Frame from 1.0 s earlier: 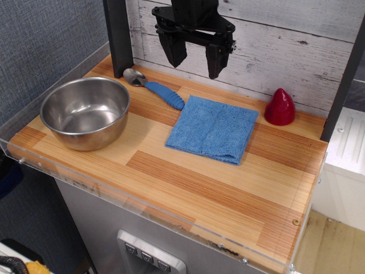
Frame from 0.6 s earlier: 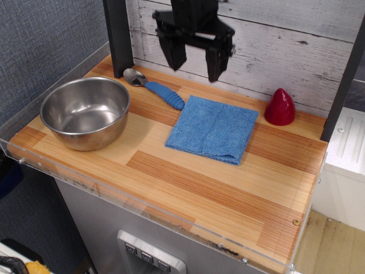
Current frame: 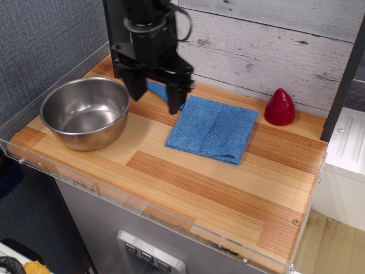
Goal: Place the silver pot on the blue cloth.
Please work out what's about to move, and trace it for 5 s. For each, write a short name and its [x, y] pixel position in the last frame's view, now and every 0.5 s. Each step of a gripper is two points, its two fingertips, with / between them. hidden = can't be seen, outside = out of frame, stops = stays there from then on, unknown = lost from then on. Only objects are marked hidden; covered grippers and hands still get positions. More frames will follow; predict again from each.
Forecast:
silver pot: [85, 114] [85, 114] [85, 114] [85, 113] [84, 112] [71, 119] [94, 95] [148, 78] [190, 94] [208, 107] [214, 111]
black robot gripper: [136, 100]/[173, 114] [109, 102]/[146, 119] [101, 115]/[136, 134] [93, 127]/[126, 143] [96, 137]/[113, 147] [101, 138]/[111, 144] [127, 116]/[136, 120] [179, 103]/[187, 108] [217, 124]/[225, 128] [231, 136]/[239, 141] [225, 134]/[244, 146]

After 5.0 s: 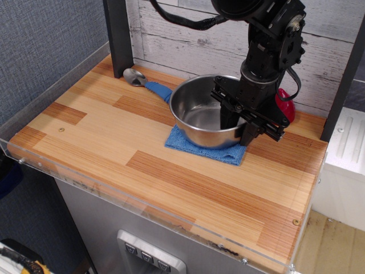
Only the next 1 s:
black robot gripper: [225, 134]/[244, 146] [217, 118]/[249, 141] [217, 84]/[252, 110]

